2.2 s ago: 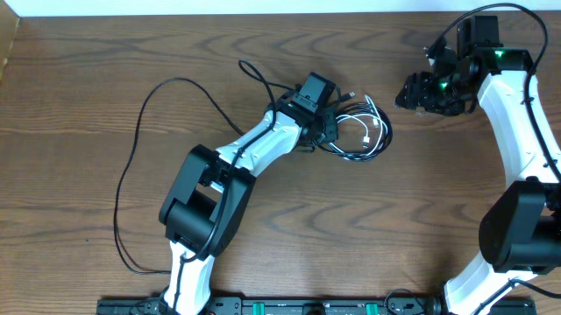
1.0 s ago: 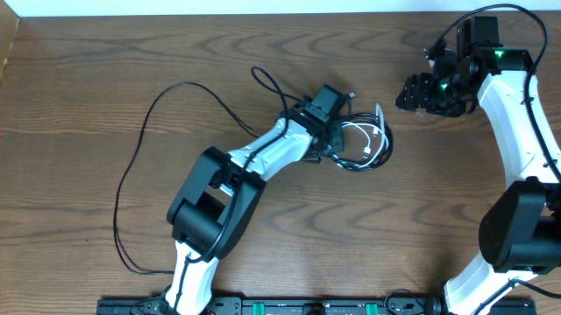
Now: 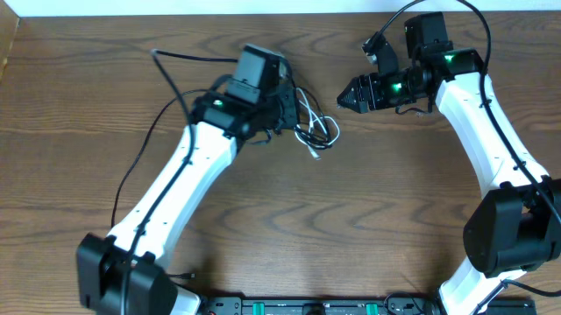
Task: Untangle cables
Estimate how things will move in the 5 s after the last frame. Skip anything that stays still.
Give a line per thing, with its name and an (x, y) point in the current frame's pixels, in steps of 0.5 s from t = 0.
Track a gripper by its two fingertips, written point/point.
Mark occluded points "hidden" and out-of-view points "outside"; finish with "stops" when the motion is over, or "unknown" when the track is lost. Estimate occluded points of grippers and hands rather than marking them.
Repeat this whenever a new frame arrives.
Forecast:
black cable: (259, 136) (258, 135) (258, 134) (258, 134) (260, 133) (261, 130) (261, 127) (252, 157) (245, 166) stops
white cable: (314, 125) (312, 123) (310, 120) (309, 120) (312, 122) (314, 123) (316, 122) (304, 157) (298, 172) stops
robot's left gripper: (293, 107)/(294, 107) (289, 101)/(290, 100) (288, 99)/(290, 99) (288, 100)/(289, 99) (284, 100)/(288, 98) (264, 107)/(276, 102) (276, 112)/(288, 108) (276, 113)/(288, 109) (275, 122)/(287, 118) (278, 138)/(293, 137) (278, 133)/(297, 135)
robot's right gripper: (339, 100)/(359, 97) (330, 105)/(351, 101) (320, 109)/(335, 103) (299, 126)/(307, 115) (296, 128)/(296, 128) (305, 118)/(305, 118) (303, 101)/(303, 101) (312, 107)/(317, 108) (329, 102)/(341, 103) (350, 97)/(367, 100) (350, 99)/(369, 101)

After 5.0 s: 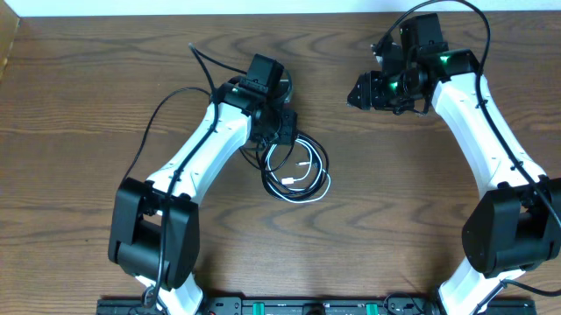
black cable: (245, 166) (245, 166) (245, 166) (245, 166) (245, 167) (242, 168) (239, 169) (243, 166) (247, 161) (245, 155) (235, 144)
white cable: (298, 172) (298, 172) (298, 172) (298, 172) (297, 173) (293, 175) (287, 176) (288, 168) (289, 155) (280, 136) (260, 120)
robot's left gripper: (278, 133)/(297, 135) (284, 130)/(304, 133) (290, 137)/(310, 135) (300, 155)/(319, 152) (303, 154)/(319, 151) (305, 157)/(309, 157) (302, 161)/(304, 161) (299, 133)/(300, 132) (296, 104)/(297, 104) (271, 55)/(273, 55) (250, 45)/(252, 44)
robot's right gripper: (350, 99)/(369, 101) (350, 99)/(371, 100) (353, 98)/(375, 99) (355, 98)/(376, 99) (355, 98)/(377, 99) (355, 98)/(377, 100) (355, 98)/(377, 100) (344, 100)/(364, 100) (330, 101)/(348, 99) (325, 105)/(343, 103) (307, 110)/(323, 105)

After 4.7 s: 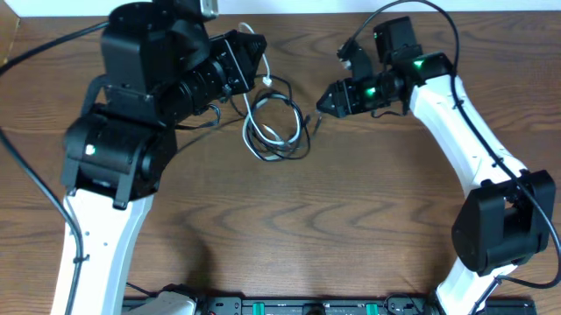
black cable: (237, 142) (234, 145) (231, 145) (232, 145) (238, 144) (265, 138) (304, 128) (314, 127) (311, 137) (304, 138) (297, 138)
white cable: (266, 115) (258, 122) (256, 122) (257, 121) (262, 120) (284, 114) (307, 95) (297, 93) (289, 105) (310, 122) (338, 141)
robot's left gripper: (261, 39)/(262, 39) (245, 45)/(247, 44) (243, 44)/(244, 43) (242, 44)/(244, 44) (239, 46)/(241, 46) (220, 60)/(222, 59) (201, 68)/(203, 67) (137, 82)/(139, 81) (123, 84)/(125, 83) (68, 98)/(69, 97) (131, 85)/(133, 84)
robot's right gripper: (317, 106)/(334, 103) (307, 117)/(321, 110) (294, 141)/(306, 128) (277, 146)/(288, 130) (294, 141)/(295, 139) (309, 137)/(309, 137) (372, 101)/(376, 99) (392, 103)/(395, 103) (382, 112)/(384, 112) (414, 116)/(420, 117) (369, 117)/(369, 117)

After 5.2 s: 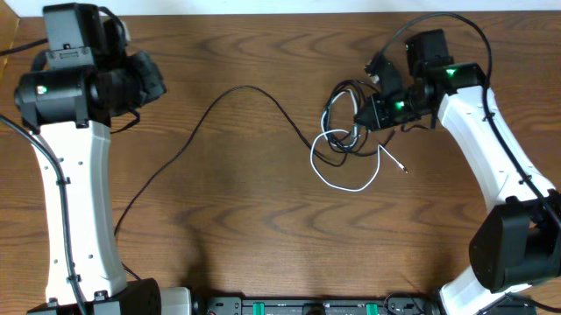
black cable: (295, 137) (293, 136) (302, 142) (302, 142) (302, 142) (302, 142) (302, 142) (300, 142) (285, 145) (270, 157) (272, 157)
white cable: (347, 147) (343, 147) (353, 153) (354, 152) (354, 152) (354, 152) (353, 152) (349, 149) (326, 138) (304, 144) (290, 127)
robot's left gripper: (154, 82)/(156, 81) (237, 90)/(239, 90) (278, 100)/(279, 100) (333, 126)/(338, 127) (331, 141)/(344, 144) (325, 136)/(339, 141) (327, 140)/(338, 144) (327, 143)/(328, 143) (326, 92)/(327, 93) (322, 69)/(323, 70) (301, 58)/(302, 59)
robot's right gripper: (356, 118)/(356, 118) (344, 113)/(353, 111) (366, 113)/(387, 115) (413, 105)/(436, 112) (413, 105)/(437, 112) (413, 105)/(437, 112) (413, 105)/(437, 112) (412, 105)/(437, 112) (383, 102)/(407, 106) (354, 101)/(376, 103) (331, 109)/(350, 111)

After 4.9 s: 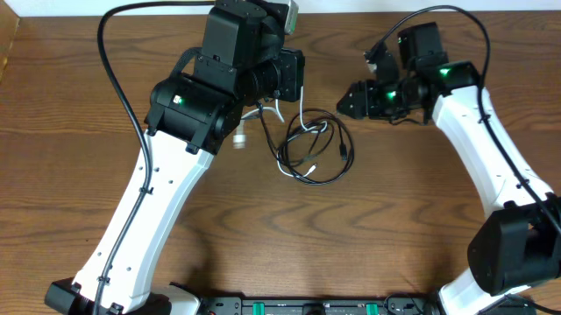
black cable: (272, 157) (272, 157) (278, 155) (285, 153) (291, 151) (296, 151) (300, 152) (305, 154) (325, 154) (342, 144) (332, 140)
white cable: (288, 128) (298, 125) (296, 118) (295, 111) (291, 110) (284, 119) (266, 122) (241, 120) (249, 122) (242, 118) (250, 125)
robot's left gripper: (301, 59)/(302, 59) (298, 57)/(300, 57) (298, 56)/(300, 57) (275, 43)/(276, 43) (146, 27)/(147, 27) (168, 64)/(169, 64) (88, 73)/(90, 72) (19, 101)/(21, 100) (23, 107)/(24, 106) (9, 114)/(10, 113) (31, 89)/(32, 88)
robot's right gripper: (336, 107)/(356, 109) (319, 135)/(338, 138) (315, 147)/(331, 149) (345, 158)/(345, 158) (375, 153)/(375, 153) (374, 153)/(374, 153) (391, 153)/(391, 153) (412, 151)/(412, 151) (460, 147)/(460, 147) (484, 128)/(484, 128) (411, 132)/(418, 134)

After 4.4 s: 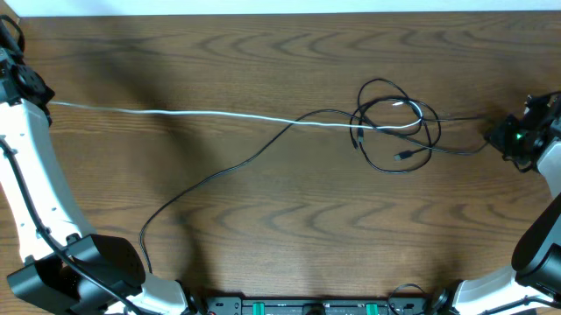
black cable: (344, 144) (334, 141) (324, 138) (316, 135) stops
white cable: (240, 116) (248, 123) (256, 130) (263, 135) (268, 134) (286, 133) stops
robot's left gripper: (9, 115)/(11, 113) (25, 98)/(27, 97) (83, 110)/(84, 108) (156, 126)/(171, 121) (182, 121)/(216, 122) (247, 118)/(272, 130) (276, 125)/(297, 140) (291, 127)/(309, 143) (307, 129)/(323, 145) (311, 130)/(322, 142) (312, 133)/(320, 142)
robot's right gripper: (490, 129)/(490, 129) (423, 132)/(424, 132) (404, 137)/(416, 139) (407, 140)/(420, 143) (406, 140)/(421, 143) stops

